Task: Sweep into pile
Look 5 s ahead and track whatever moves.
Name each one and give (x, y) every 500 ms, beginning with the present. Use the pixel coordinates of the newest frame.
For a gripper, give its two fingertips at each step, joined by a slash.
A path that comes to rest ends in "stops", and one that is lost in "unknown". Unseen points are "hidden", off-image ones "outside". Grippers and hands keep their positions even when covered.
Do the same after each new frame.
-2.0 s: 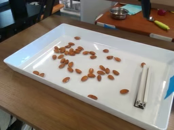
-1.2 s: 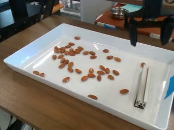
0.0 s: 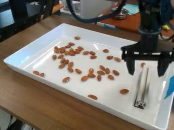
silver metal bar: (143, 86) (143, 86) (143, 86) (141, 85) (128, 80) (99, 72) (77, 66) (61, 60) (69, 51) (105, 49) (136, 62)
brown almonds: (81, 62) (81, 62) (81, 62) (81, 62) (81, 62) (77, 61) (70, 59) (62, 58) (60, 59) stops
black robot gripper: (132, 75)/(160, 77) (132, 80)/(159, 81) (133, 87)/(160, 89) (135, 87)/(149, 88) (122, 81)/(135, 82) (94, 72)/(106, 74) (71, 64)/(82, 66) (57, 58)/(67, 61) (64, 49)/(76, 50) (99, 49)/(113, 49) (130, 63)/(145, 62)

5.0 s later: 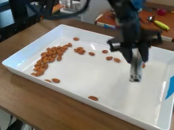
silver metal bar: (136, 62) (152, 69) (155, 72) (142, 67) (111, 56) (83, 51) (69, 47) (86, 40) (118, 58) (118, 75) (103, 76)
brown almonds: (60, 59) (60, 59) (60, 59) (60, 58) (59, 58) (55, 57) (51, 56) (50, 56) stops
black robot gripper: (130, 63)/(145, 62) (145, 73)/(159, 72) (148, 74)/(162, 74) (136, 68)/(149, 67) (107, 58)/(118, 56) (77, 51)/(88, 50) (64, 47)/(74, 46) (81, 40)/(92, 38) (113, 60)/(125, 57) (112, 76)/(125, 75) (97, 75)/(109, 76)

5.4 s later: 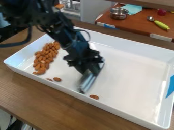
silver metal bar: (92, 76) (73, 69) (60, 63) (85, 56) (117, 64) (120, 89) (88, 78) (59, 65) (43, 61) (80, 40) (117, 53)
brown almonds: (50, 56) (49, 55) (49, 55) (49, 55) (49, 55) (49, 55) (49, 55) (47, 55) (43, 56) stops
black robot gripper: (85, 75)/(97, 76) (67, 68)/(78, 70) (54, 62)/(65, 64) (79, 57)/(91, 56) (110, 66)/(124, 64) (112, 89)/(127, 89) (81, 77)/(93, 78) (53, 64)/(64, 66) (37, 60)/(48, 63) (74, 40)/(87, 39) (109, 53)/(125, 51)

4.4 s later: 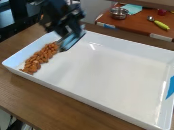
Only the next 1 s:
silver metal bar: (71, 39) (112, 49) (137, 72)
black robot gripper: (65, 38)/(78, 37) (105, 50)/(120, 47) (124, 67)/(146, 65)

